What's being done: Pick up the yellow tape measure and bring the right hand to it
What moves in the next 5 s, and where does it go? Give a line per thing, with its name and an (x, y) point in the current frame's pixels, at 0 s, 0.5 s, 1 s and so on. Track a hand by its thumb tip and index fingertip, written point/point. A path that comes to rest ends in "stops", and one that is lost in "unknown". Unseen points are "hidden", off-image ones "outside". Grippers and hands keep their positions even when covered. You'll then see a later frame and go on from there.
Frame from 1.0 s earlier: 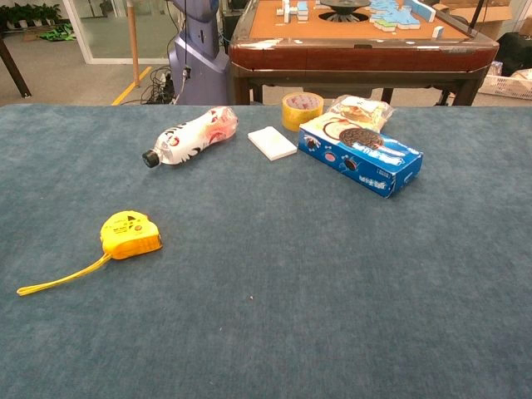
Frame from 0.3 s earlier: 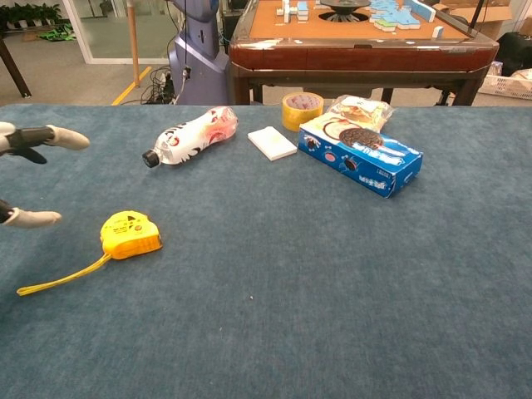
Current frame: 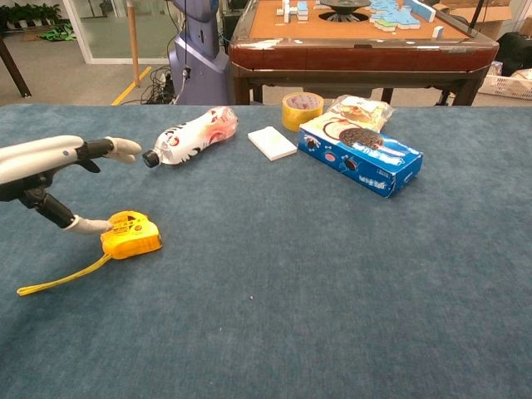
yellow tape measure: (130, 235) (130, 235) (129, 231) (126, 231) (134, 222) (146, 175) (160, 119) (168, 89) (172, 82) (168, 85) (161, 86)
left hand: (112, 226)/(141, 150) (131, 252)/(160, 180) (127, 249)/(150, 184) (121, 250)/(138, 201) (127, 241)/(138, 200) (142, 193)/(144, 156) (155, 137)/(152, 102) (163, 105)/(156, 75) (166, 98)/(157, 71) (161, 100)/(153, 74) (155, 101)/(147, 76)
right hand: outside outside outside outside outside outside (376, 57)/(382, 0) (257, 55)/(258, 0) (186, 63)/(188, 1) (185, 63)/(192, 2) (191, 51)/(197, 2)

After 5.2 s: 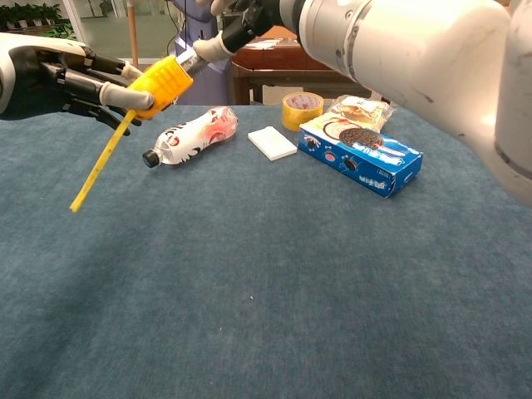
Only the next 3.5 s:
yellow tape measure: (159, 86) (158, 82) (156, 81) (157, 83) (154, 85) (143, 98) (126, 123) (101, 143)
left hand: (153, 101)/(145, 76) (151, 97)/(144, 72) (150, 96)/(143, 72) (150, 98)/(143, 74) (148, 101)/(140, 77) (137, 112)/(132, 87) (119, 136)/(117, 109) (94, 157)/(97, 127)
right hand: (194, 47)/(199, 3) (192, 37)/(199, 27) (187, 35)/(197, 35) (185, 34)/(196, 36) (184, 26)/(194, 29) (210, 20)/(219, 23) (247, 7)/(257, 11) outside

